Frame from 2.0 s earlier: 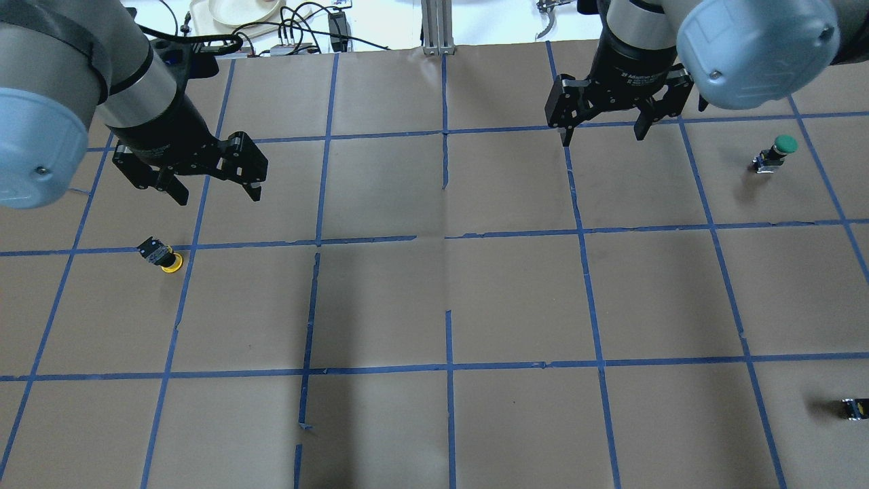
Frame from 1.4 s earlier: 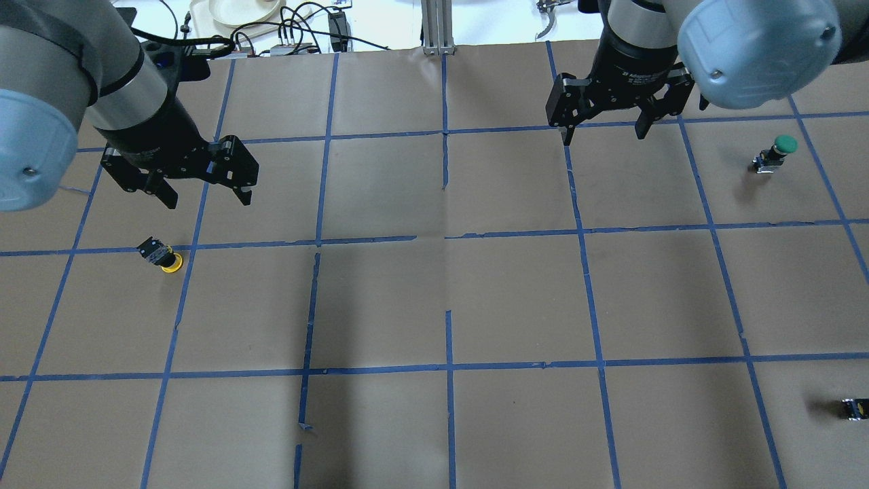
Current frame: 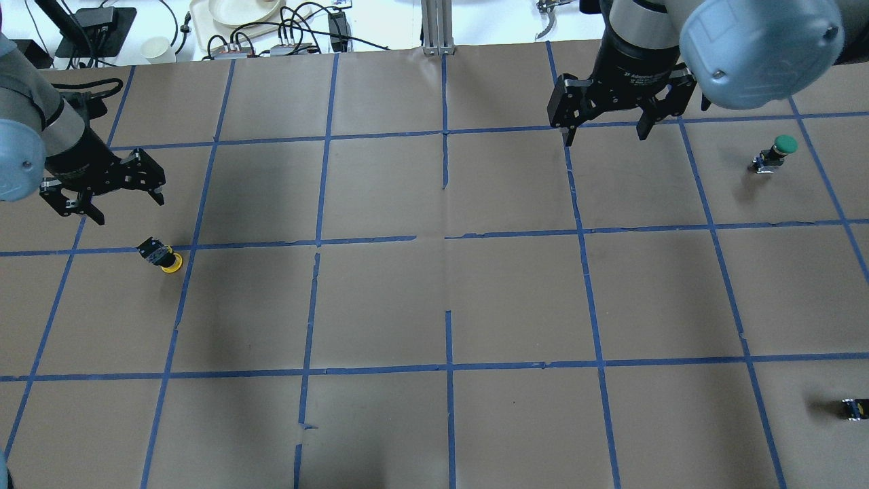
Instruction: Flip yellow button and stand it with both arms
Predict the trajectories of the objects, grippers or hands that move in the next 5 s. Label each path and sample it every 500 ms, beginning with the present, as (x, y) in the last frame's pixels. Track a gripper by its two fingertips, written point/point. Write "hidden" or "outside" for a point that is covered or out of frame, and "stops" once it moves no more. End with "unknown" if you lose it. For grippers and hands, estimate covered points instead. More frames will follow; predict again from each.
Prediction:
yellow push button: (162, 255) (162, 255) (162, 255) (162, 255) (162, 255) (163, 255) (175, 241) (188, 226) (242, 185) (314, 131) (373, 88)
robot's left gripper: (104, 220)/(159, 201) (101, 236)/(154, 221) (123, 254)/(173, 249) (127, 252)/(175, 253) (134, 255)/(172, 259) (147, 260)/(163, 262) (143, 254)/(158, 256) (160, 240)/(176, 236) (222, 188)/(234, 173) (305, 142)/(312, 119) (366, 96)/(368, 69)
robot's right gripper: (573, 138)/(641, 133) (573, 138)/(642, 133) (574, 138)/(642, 133) (574, 138)/(643, 133) (575, 137)/(643, 132) (575, 137)/(644, 132) (575, 137)/(644, 132) (575, 137)/(644, 131) (575, 137)/(643, 132) (576, 135)/(645, 130) (606, 113)/(674, 119)

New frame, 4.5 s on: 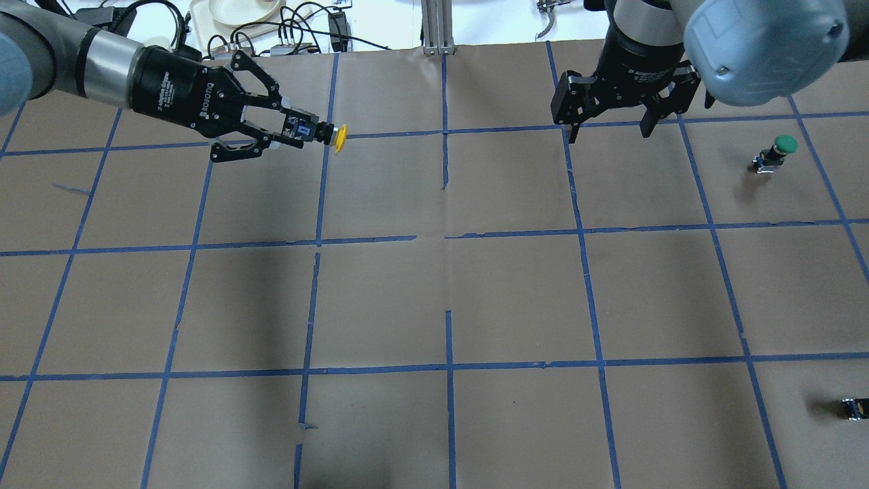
yellow push button: (314, 132) (373, 88) (420, 62) (449, 55) (456, 53) (459, 52) (462, 52) (463, 52) (498, 74) (548, 106) (598, 139)
robot's left gripper: (305, 142)/(311, 119) (365, 97)/(367, 69) (415, 76)/(415, 47) (444, 67)/(441, 37) (454, 64)/(451, 34) (456, 64)/(453, 34) (456, 64)/(453, 33) (456, 63)/(453, 32) (455, 67)/(450, 17) (430, 77)/outside (367, 133)/(384, 61)
robot's right gripper: (576, 135)/(645, 130) (605, 114)/(674, 119) (611, 75)/(662, 116) outside/(574, 68) outside/(521, 76) outside/(507, 81) (473, 6)/(480, 85) (464, 32)/(468, 66) (469, 29)/(473, 62) (533, 24)/(538, 56) (592, 119)/(607, 135)

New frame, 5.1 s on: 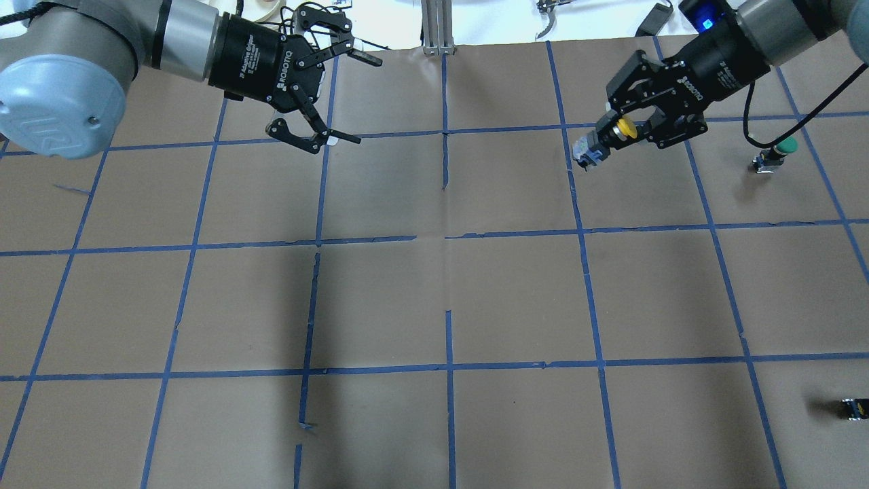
yellow push button: (604, 143) (689, 190) (770, 227) (824, 254) (837, 267) (827, 274) (820, 278) stops
robot's left gripper: (357, 138)/(377, 69) (260, 174)/(306, 136) (189, 178)/(250, 162) (166, 187)/(232, 173) (183, 182)/(247, 173) (203, 183)/(268, 178) (202, 185)/(268, 180) (203, 185)/(268, 180) (203, 186)/(269, 181) (206, 184)/(271, 179) (209, 181)/(274, 177)
robot's right gripper: (600, 130)/(616, 144) (678, 191)/(696, 188) (763, 223)/(776, 213) (836, 264)/(838, 247) (847, 277)/(844, 257) (829, 284)/(825, 265) (839, 293)/(830, 244) outside (839, 180)/(866, 137) (693, 146)/(738, 113) (612, 147)/(677, 135)

